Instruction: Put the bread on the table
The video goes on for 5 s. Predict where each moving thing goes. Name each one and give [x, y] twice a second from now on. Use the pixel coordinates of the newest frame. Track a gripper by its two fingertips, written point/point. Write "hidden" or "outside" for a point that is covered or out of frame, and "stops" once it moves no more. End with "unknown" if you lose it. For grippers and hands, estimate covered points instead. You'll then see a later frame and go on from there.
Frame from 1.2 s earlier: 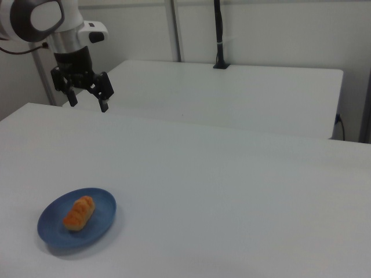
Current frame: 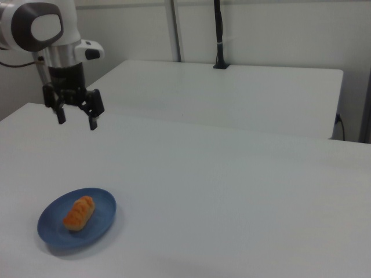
golden bread roll: [79, 213] [79, 213] [79, 213] [79, 213] [79, 209] [78, 194] [77, 178] [69, 150] [58, 131] [51, 138] [50, 142]
gripper: [93, 130]/[64, 125] [68, 155]/[36, 151] [70, 198]/[39, 193] [85, 217]/[56, 212] [92, 215]/[65, 211] [84, 221]/[74, 219] [80, 202]/[72, 201] [75, 142]/[66, 141] [62, 134]/[53, 133] [52, 143]/[45, 142] [57, 146]/[45, 144]

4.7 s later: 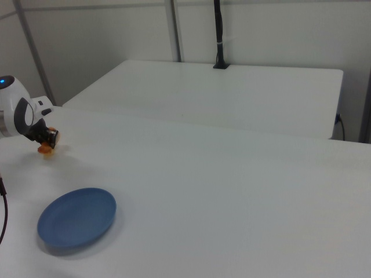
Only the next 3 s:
gripper: [53, 147]/[46, 146] [58, 145]/[44, 143] [62, 122]/[41, 118] [69, 108]/[48, 102] [80, 112]/[62, 101] [90, 123]/[67, 115] [106, 114]/[81, 108]

